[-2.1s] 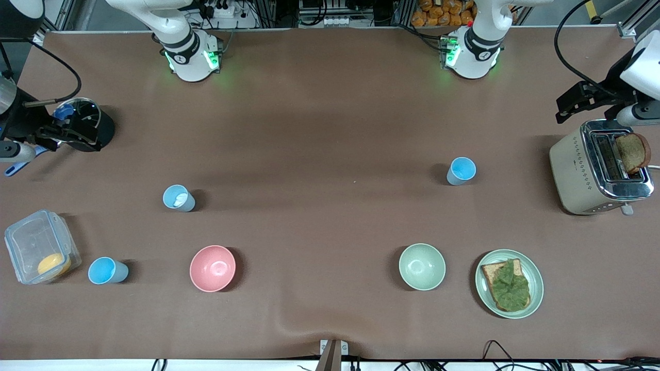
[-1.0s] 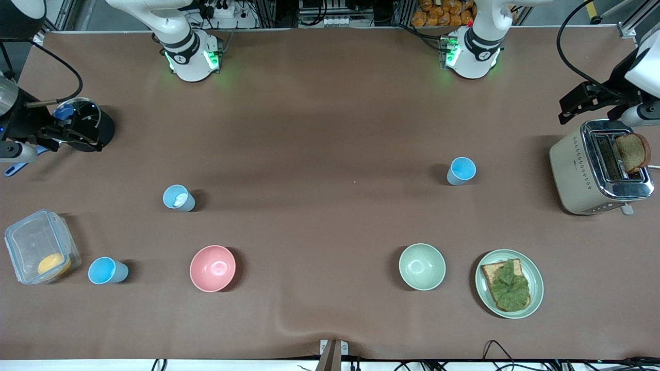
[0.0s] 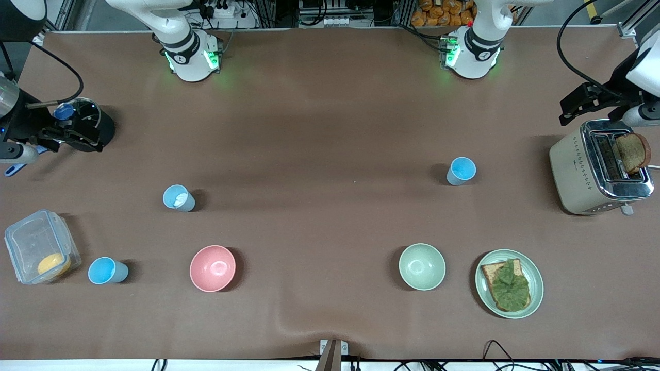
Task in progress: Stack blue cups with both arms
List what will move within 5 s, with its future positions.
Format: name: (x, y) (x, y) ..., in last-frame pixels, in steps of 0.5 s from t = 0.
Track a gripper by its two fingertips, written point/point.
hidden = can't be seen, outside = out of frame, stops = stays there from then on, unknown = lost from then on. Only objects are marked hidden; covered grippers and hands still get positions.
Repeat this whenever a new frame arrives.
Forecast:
robot's right gripper: (60, 148)/(100, 148) (60, 148)/(100, 148) (67, 150)/(107, 150) (137, 182)/(170, 180) (163, 196)/(192, 193) (181, 197)/(197, 195) (188, 195)/(189, 195) (254, 178)/(255, 178) (323, 159)/(324, 159) (332, 158)/(339, 159) (309, 153)/(337, 157)

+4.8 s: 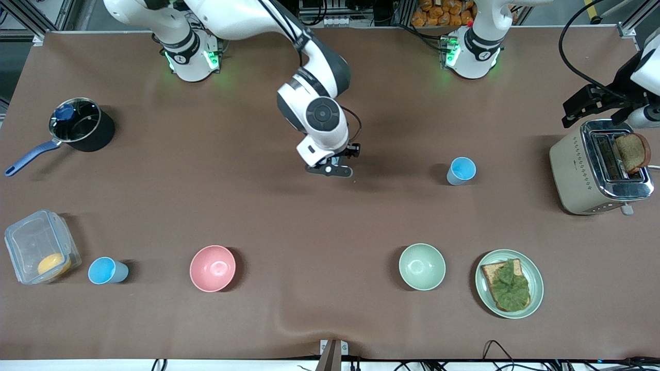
robot's left gripper: (566, 124)/(611, 122) (565, 125)/(610, 122) (549, 136)/(592, 134) (543, 148)/(584, 146) (493, 171)/(529, 172) (453, 185)/(484, 187) (441, 181)/(469, 182) (435, 177)/(462, 179) (439, 174)/(461, 175) stops
robot's right gripper: (327, 154)/(347, 156) (242, 158)/(276, 161) (130, 163)/(168, 161) (97, 173)/(132, 170) (81, 151)/(118, 147) (63, 150)/(102, 147) stops

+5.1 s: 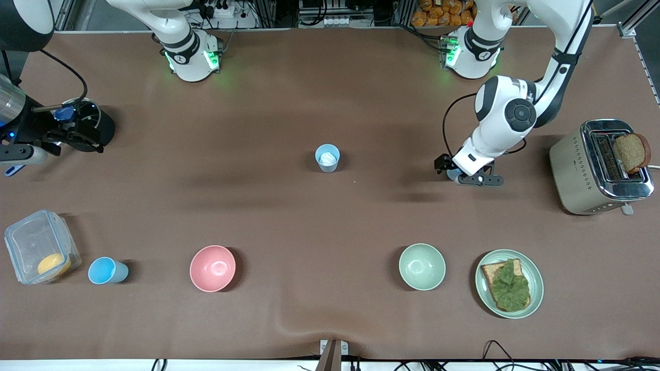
blue cup: (460, 169) (460, 168) (460, 168) (461, 171) (462, 169) (415, 150) (364, 136) (335, 140) (330, 145) (328, 149) (328, 151)
robot's left gripper: (439, 172)/(466, 173) (440, 168)/(467, 169) (441, 167)/(463, 167) (452, 170)/(453, 170) (459, 168)/(460, 168) (403, 144)/(404, 144) (350, 128)/(351, 128) (323, 133)/(324, 133) (320, 143)/(321, 143) (315, 144)/(316, 144) (314, 148)/(315, 148)

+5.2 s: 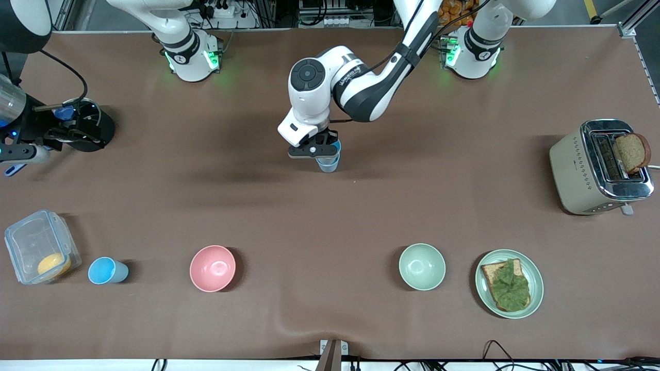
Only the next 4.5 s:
robot's left gripper: (314, 148)/(315, 148) (314, 148)/(315, 148) (308, 148)/(322, 148) (301, 149)/(327, 148) (348, 153)/(382, 147) (440, 139)/(478, 135) (505, 134)/(545, 132) (526, 126)/(567, 124) (526, 124)/(567, 123) (530, 123)/(571, 120)

